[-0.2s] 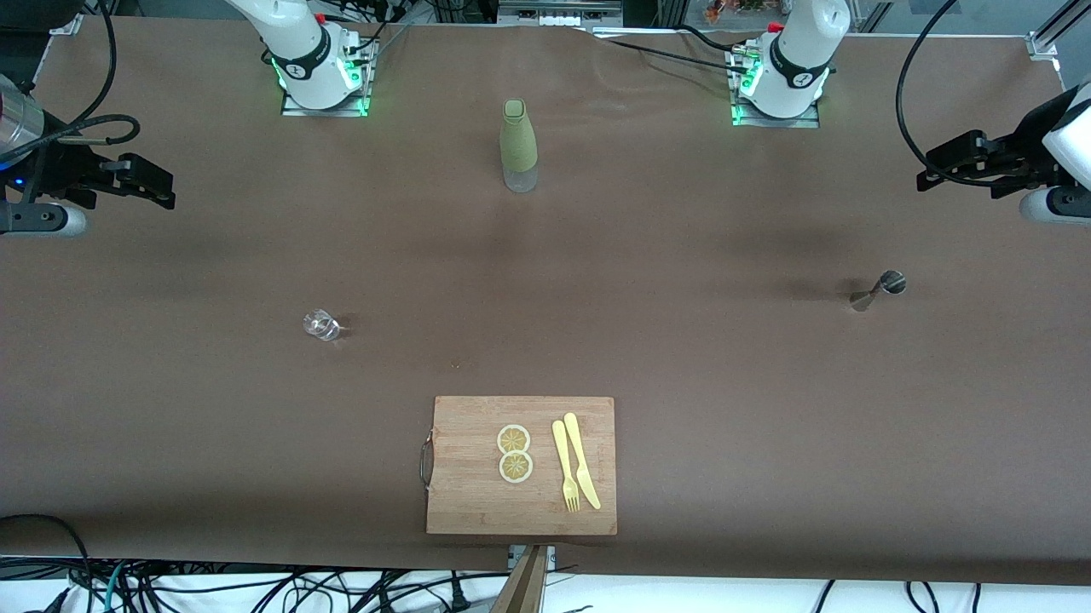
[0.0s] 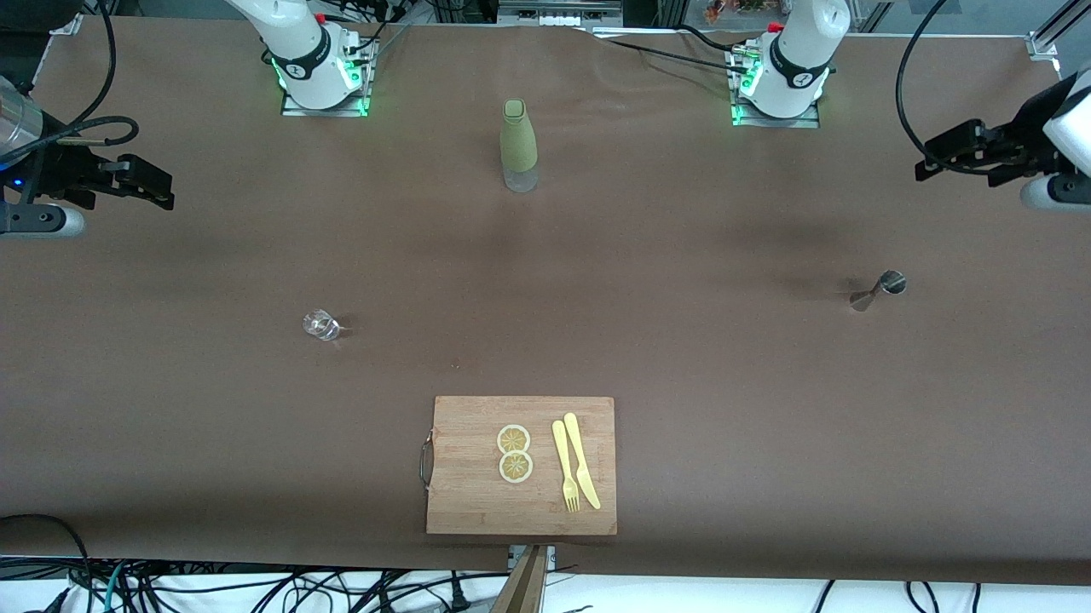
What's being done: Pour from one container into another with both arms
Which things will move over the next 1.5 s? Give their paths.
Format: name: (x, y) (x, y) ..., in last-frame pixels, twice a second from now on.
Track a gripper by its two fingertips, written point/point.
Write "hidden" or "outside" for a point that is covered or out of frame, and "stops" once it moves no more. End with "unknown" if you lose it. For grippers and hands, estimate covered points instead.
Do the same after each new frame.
robot's left gripper: (919, 174)/(987, 179) (894, 153)/(961, 158) stops

